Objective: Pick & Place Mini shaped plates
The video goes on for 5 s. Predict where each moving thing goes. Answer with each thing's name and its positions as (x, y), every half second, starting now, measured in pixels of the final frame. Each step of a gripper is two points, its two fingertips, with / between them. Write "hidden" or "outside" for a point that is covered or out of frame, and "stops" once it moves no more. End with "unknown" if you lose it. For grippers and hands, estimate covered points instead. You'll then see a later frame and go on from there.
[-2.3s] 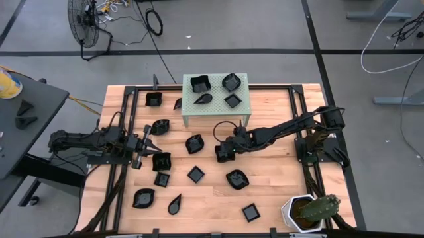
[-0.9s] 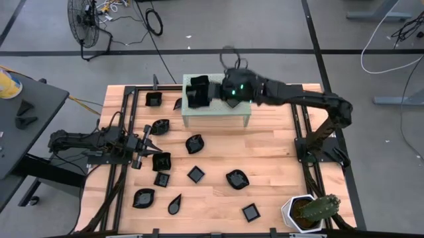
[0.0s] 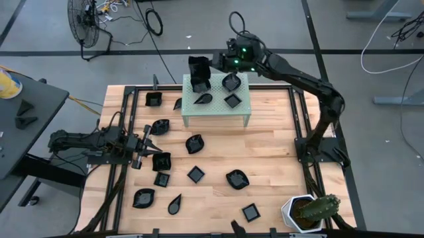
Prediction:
black wavy-edged square dish: (199, 67) (198, 74) (199, 77) (200, 79) stops
robot's right gripper: (207, 62)/(207, 62) (205, 67)/(205, 67) (207, 72)/(207, 72) (206, 73)/(207, 73) (204, 72)/(209, 73) (205, 75)/(210, 74) (217, 100)/(221, 95) (231, 133)/(233, 127) (235, 156)/(236, 149) (239, 174)/(240, 166) (239, 175)/(240, 166)

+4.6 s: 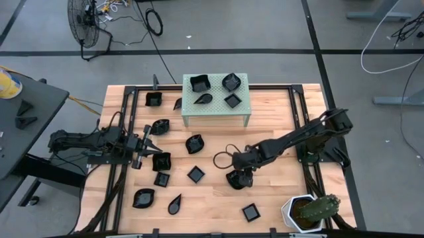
black leaf-shaped dish: (237, 179) (237, 179) (237, 181) (238, 183) (236, 183) (230, 179) (221, 140) (223, 105) (231, 83) stops
robot's right gripper: (239, 175)/(241, 167) (239, 177)/(240, 168) (239, 177)/(240, 171) (240, 177)/(240, 174) (239, 176)/(239, 175) (233, 173)/(233, 173) (227, 135)/(227, 135) (230, 106)/(230, 106) (238, 86)/(238, 86) (238, 83)/(238, 83) (238, 82)/(238, 82)

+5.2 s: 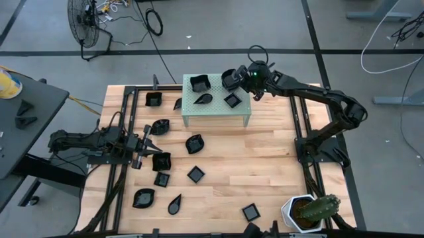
robot's right gripper: (237, 82)/(237, 82) (239, 82)/(239, 82) (240, 82)/(240, 82) (238, 80)/(241, 83) (237, 80)/(241, 83) (237, 81)/(242, 83) (235, 96)/(240, 95) (239, 127)/(242, 122) (239, 164)/(239, 157) (247, 203)/(244, 196) (249, 214)/(245, 207)

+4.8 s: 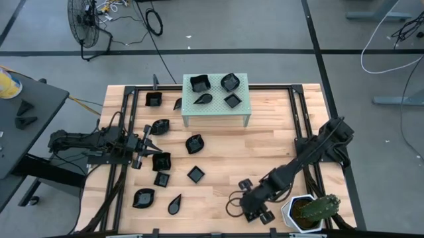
small black square plate: (251, 212) (251, 212) (251, 212) (251, 212) (252, 213) (252, 213) (251, 211) (247, 207) (234, 188) (225, 138) (229, 110)
robot's right gripper: (249, 214)/(245, 207) (248, 212)/(244, 205) (248, 211)/(244, 204) (249, 211)/(246, 206) (249, 210)/(248, 209) (248, 210)/(248, 208) (247, 208)/(247, 207) (244, 204)/(244, 204) (233, 184)/(233, 184) (229, 134)/(229, 134) (232, 106)/(232, 106)

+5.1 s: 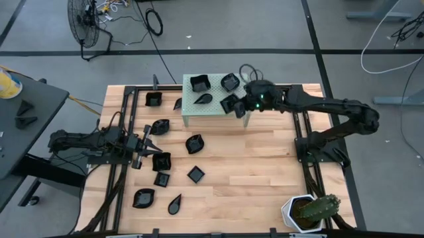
robot's right gripper: (233, 102)/(234, 101) (236, 93)/(237, 93) (236, 94)/(237, 94) (238, 93)/(238, 93) (237, 94)/(237, 94) (236, 96)/(238, 94) (236, 99)/(238, 96) (228, 124)/(228, 119) (225, 150)/(224, 144) (222, 143)/(222, 138) (238, 124)/(238, 124)

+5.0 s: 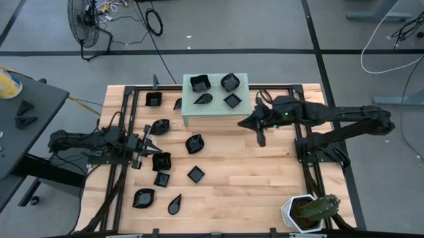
robot's right gripper: (238, 124)/(238, 124) (261, 115)/(261, 114) (276, 119)/(276, 119) (290, 120)/(290, 120) (300, 120)/(300, 120) (300, 124)/(300, 123) (299, 121)/(299, 121) (302, 117)/(302, 116) (319, 108)/(319, 108) stops

